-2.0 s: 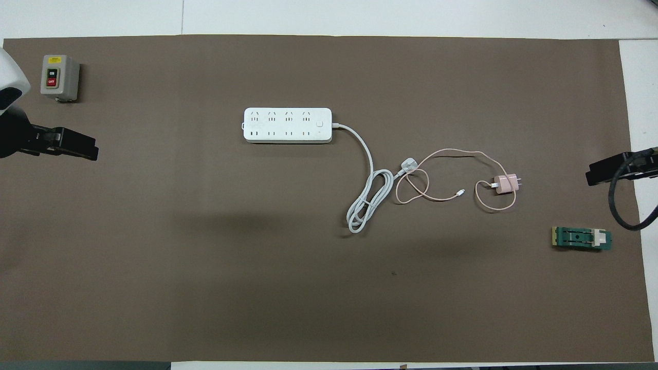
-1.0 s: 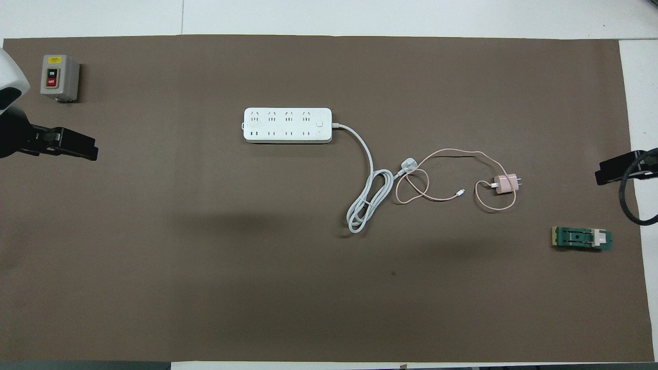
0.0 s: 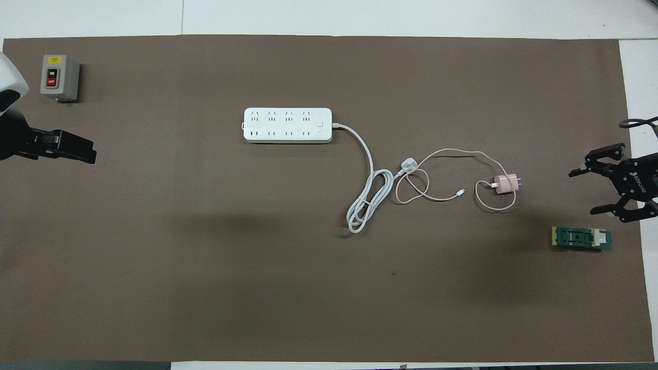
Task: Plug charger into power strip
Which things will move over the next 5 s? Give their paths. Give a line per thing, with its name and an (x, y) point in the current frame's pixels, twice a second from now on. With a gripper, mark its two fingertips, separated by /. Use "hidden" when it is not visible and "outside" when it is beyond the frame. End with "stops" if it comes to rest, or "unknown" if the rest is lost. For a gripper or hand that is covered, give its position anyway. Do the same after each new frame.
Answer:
pink charger with cable: (506, 184) (506, 184) (506, 184) (506, 184) (506, 184) (505, 182) (505, 182) (507, 178) (517, 164) (529, 164) (539, 163)
robot's right gripper: (595, 209)/(573, 175) (560, 217)/(544, 182) (547, 212)/(533, 178) (532, 201)/(520, 167) (518, 196)/(507, 163) (512, 193)/(505, 169) (510, 189)/(505, 172) (510, 183)/(503, 166) (525, 170)/(513, 153) (542, 169)/(527, 152) (550, 168)/(535, 151)

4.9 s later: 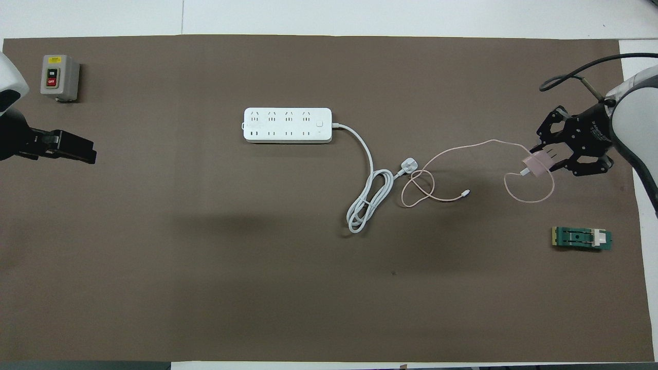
pink charger with cable: (539, 163) (538, 163) (527, 166) (524, 165) (544, 149) (520, 141) (505, 149) (502, 155) (490, 145) (525, 149) (578, 176)
robot's left gripper: (89, 157)/(35, 154) (91, 157)/(37, 154) (101, 158)/(47, 153) (111, 156)/(61, 154) (109, 155)/(61, 154) (118, 154)/(75, 156) (131, 154)/(95, 159) (156, 161)/(137, 176) (177, 156)/(183, 183) (232, 161)/(241, 177) (298, 172)/(306, 178)
robot's right gripper: (549, 168)/(534, 151) (547, 168)/(534, 150) (532, 173)/(523, 156) (537, 166)/(528, 148) (553, 155)/(542, 133) (532, 152)/(522, 127) (522, 169)/(512, 139) (504, 168)/(497, 134) (499, 163)/(491, 131) (529, 150)/(511, 124) (578, 164)/(545, 153)

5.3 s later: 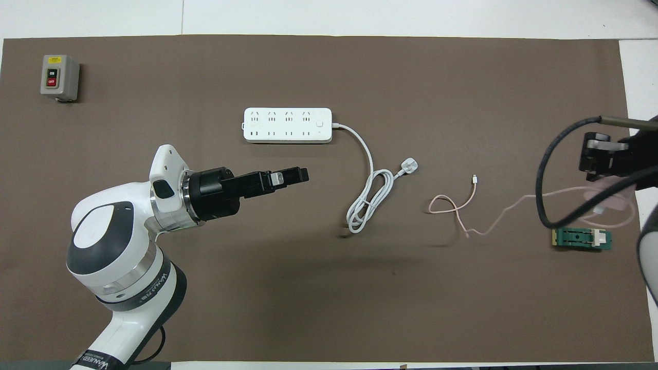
pink charger with cable: (611, 192) (621, 177) (629, 163) (565, 171) (524, 175) (474, 168) (416, 156) (390, 152) (385, 153) stops
robot's left gripper: (299, 172)/(306, 173) (297, 170)/(302, 166) (296, 169)/(300, 164) (294, 166)/(294, 156) (303, 170)/(301, 159) (326, 171)/(323, 168) (365, 154)/(358, 164) (367, 148)/(363, 165) (368, 139)/(363, 157) (367, 135)/(361, 154) (376, 144)/(369, 158)
robot's right gripper: (626, 181)/(587, 172) outside outside/(621, 140) (581, 172)/(555, 149) (527, 187)/(513, 158) (474, 179)/(468, 151) (413, 169)/(411, 145) (397, 166)/(395, 142) (390, 165)/(388, 141) stops

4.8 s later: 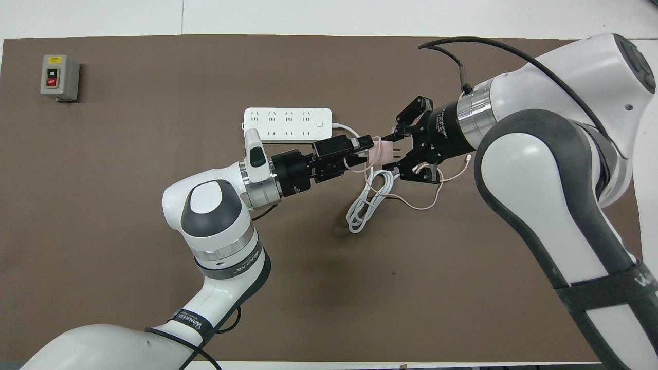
pink charger with cable: (380, 153) (380, 152) (380, 152) (380, 152) (381, 151) (375, 151) (344, 143) (271, 123) (241, 120) (238, 127) (236, 124)
robot's left gripper: (371, 139)/(365, 154) (380, 148)/(373, 161) (379, 148)/(373, 159) (380, 150)/(375, 157) (380, 149)/(377, 153) (378, 149)/(374, 153) (325, 137)/(317, 135) (263, 125)/(254, 116) (237, 128)/(231, 115) stops
robot's right gripper: (387, 166)/(385, 143) (387, 166)/(385, 142) (387, 166)/(385, 142) (387, 166)/(386, 143) (387, 165)/(386, 142) (389, 171)/(387, 134) (392, 173)/(389, 125) (393, 166)/(391, 117) (425, 157)/(419, 107) (469, 150)/(454, 101) (529, 150)/(500, 111)

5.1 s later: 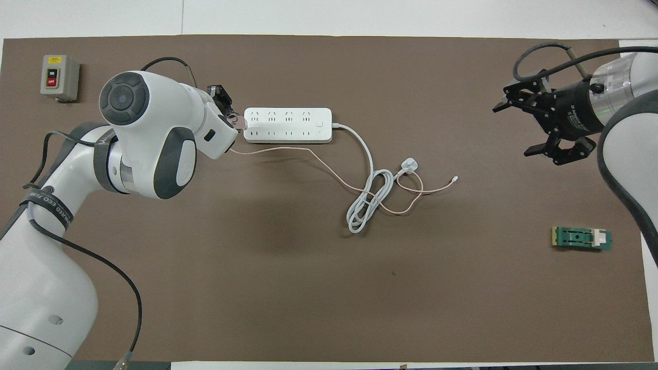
pink charger with cable: (235, 123) (238, 125) (245, 128) (247, 128) (249, 128) stops
robot's left gripper: (236, 129)/(235, 116) (239, 131)/(238, 118) (245, 134)/(243, 121) (246, 134)/(244, 121) (248, 134)/(246, 121) (250, 134)/(248, 121) stops
robot's right gripper: (540, 150)/(508, 114) (579, 147)/(535, 125) (605, 141)/(553, 135) (633, 155)/(577, 161) (635, 171)/(579, 179) (638, 173)/(581, 178) (638, 174)/(581, 177) (639, 174)/(582, 177) stops

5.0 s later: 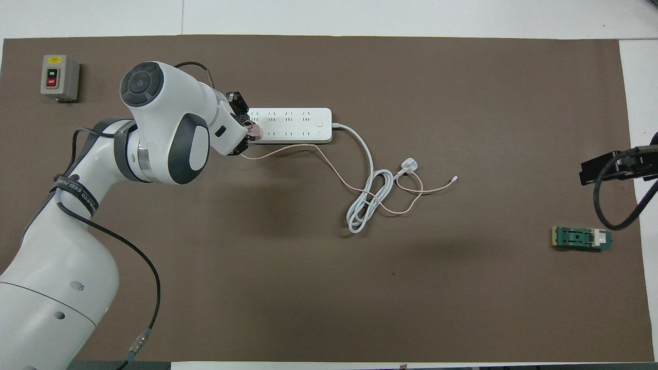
robot's left gripper: (251, 137)/(251, 125) (251, 136)/(252, 124) (254, 146)/(256, 113) (255, 138)/(251, 100) (238, 150)/(223, 109) (156, 187)/(129, 150) (89, 190)/(35, 172) (77, 188)/(18, 180) (71, 193)/(11, 189) (76, 194)/(18, 191) (75, 188)/(16, 188)

